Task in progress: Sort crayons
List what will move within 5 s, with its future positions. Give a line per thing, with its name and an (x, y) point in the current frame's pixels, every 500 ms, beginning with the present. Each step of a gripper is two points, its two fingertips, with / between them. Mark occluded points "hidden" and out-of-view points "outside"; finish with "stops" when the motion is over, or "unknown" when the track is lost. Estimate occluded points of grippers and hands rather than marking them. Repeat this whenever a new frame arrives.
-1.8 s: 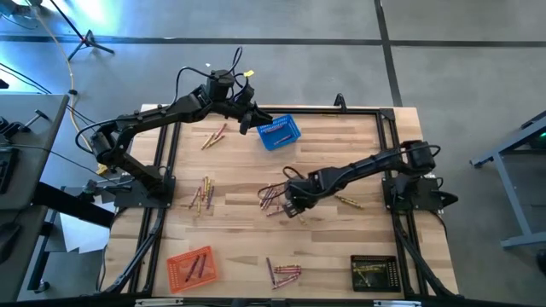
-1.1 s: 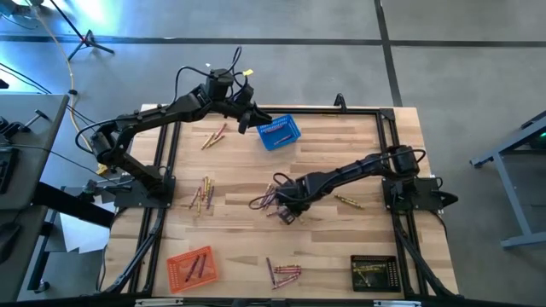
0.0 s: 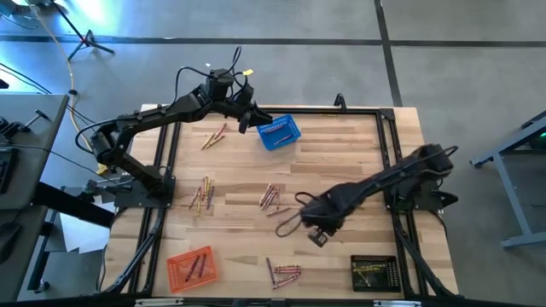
robot's right gripper: (330, 231)/(330, 230) (359, 264)/(360, 264) (374, 268)/(375, 268) (371, 269)/(375, 267) (340, 217)/(344, 214) (341, 193)/(345, 191) (336, 197)/(339, 194) (335, 198)/(339, 193) (339, 200)/(343, 196) (340, 198)/(341, 196) (342, 195)/(343, 195)

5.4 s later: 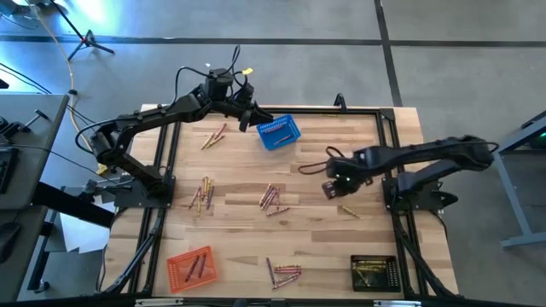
yellow crayon: hidden (352, 252) hidden hidden (362, 272) stops
yellow crayon: (349, 211) hidden hidden (349, 211) hidden hidden (349, 211) (349, 211) (345, 212) (338, 214) (360, 268)
robot's right gripper: (337, 195)/(337, 195) (349, 245)/(350, 245) (367, 273)/(368, 273) (366, 271)/(369, 269) (348, 226)/(352, 225) (348, 210)/(351, 208) (346, 211)/(352, 206) (350, 213)/(355, 210) (350, 213)/(351, 213) (337, 215)/(337, 215) (365, 263)/(366, 262)

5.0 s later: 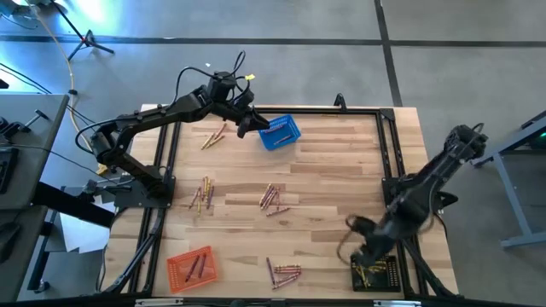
yellow crayon: (360, 268) hidden hidden (372, 278) stops
robot's left gripper: (268, 125)/(269, 128) (269, 124)/(269, 128) (269, 126)/(269, 129) (271, 124)/(272, 128) (248, 150)/(249, 154) (254, 164)/(256, 168) (265, 193)/(269, 195) (276, 211)/(279, 215) (276, 208)/(277, 214) (274, 211)/(276, 216) (273, 212)/(274, 217)
robot's right gripper: (365, 263)/(366, 262) (379, 272)/(380, 271) (375, 271)/(379, 268) (332, 229)/(335, 226) (310, 185)/(314, 183) (307, 188)/(310, 185) (325, 187)/(328, 183) (328, 186)/(330, 182) (330, 184)/(332, 179) (332, 181)/(334, 177) (337, 178)/(339, 174)

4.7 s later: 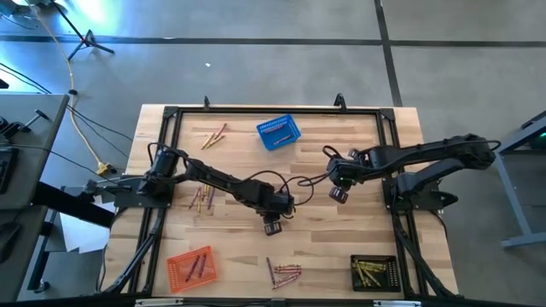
robot's left gripper: (273, 211)/(274, 217) (272, 213)/(273, 216) (274, 221)/(274, 221) (288, 197)/(288, 197) (288, 142)/(288, 142) (269, 134)/(269, 134) (268, 133)/(270, 136) (282, 173)/(283, 176) (271, 191)/(274, 195) (263, 192)/(266, 195) (263, 190)/(267, 193)
robot's right gripper: (335, 181)/(337, 177) (340, 174)/(342, 170) (348, 165)/(350, 161) (351, 161)/(354, 157) (351, 159)/(354, 155) (352, 153)/(356, 150) (353, 151)/(356, 148) (354, 152)/(358, 149) stops

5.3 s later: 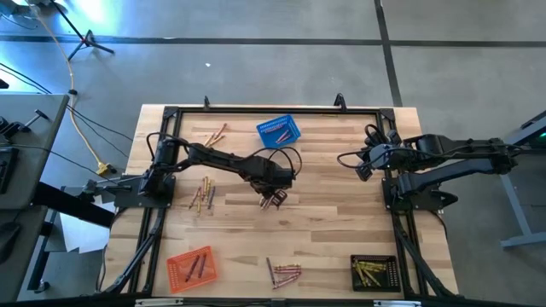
pale yellow crayon: (265, 194) (265, 194) (260, 194) (261, 194) (269, 180) (306, 146) (299, 138) (300, 138) (302, 140) stops
robot's left gripper: (263, 189)/(267, 192) (264, 186)/(268, 189) (262, 189)/(265, 191) (264, 190)/(264, 190) (273, 171)/(273, 171) (308, 143)/(308, 143) (298, 138)/(298, 138) (300, 136)/(300, 136) (303, 139)/(303, 139) stops
robot's right gripper: (358, 153)/(361, 150) (358, 153)/(361, 150) (358, 153)/(361, 150) (358, 153)/(361, 150) (358, 153)/(361, 150) (333, 154)/(336, 151) (310, 157)/(313, 152) (300, 155)/(304, 149) (300, 153)/(304, 147) (300, 152)/(303, 146) (301, 149)/(302, 149)

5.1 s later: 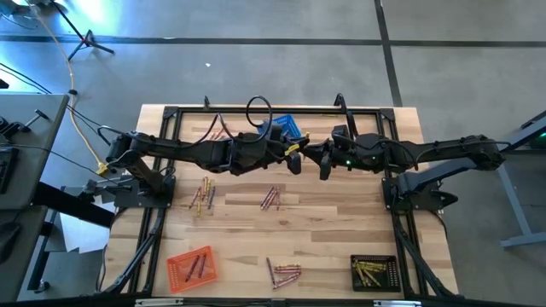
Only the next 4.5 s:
pale yellow crayon: (306, 141) (322, 150) (358, 201) (372, 226) hidden hidden hidden (370, 286) stops
robot's left gripper: (308, 140)/(308, 140) (308, 142)/(310, 144) (306, 146)/(309, 149) (304, 147)/(306, 150) (303, 142)/(305, 145) (304, 145)/(306, 148) (304, 149)/(306, 152) (304, 156)/(306, 159) (266, 181)/(268, 184) (265, 189)/(267, 192)
robot's right gripper: (301, 149)/(302, 149) (316, 141)/(316, 140) (375, 211)/(375, 210) (389, 248)/(388, 247) (382, 271)/(381, 270) (370, 271)/(369, 270) (372, 271)/(372, 270) (374, 276)/(374, 269) (390, 280)/(388, 275) (379, 227)/(378, 222)

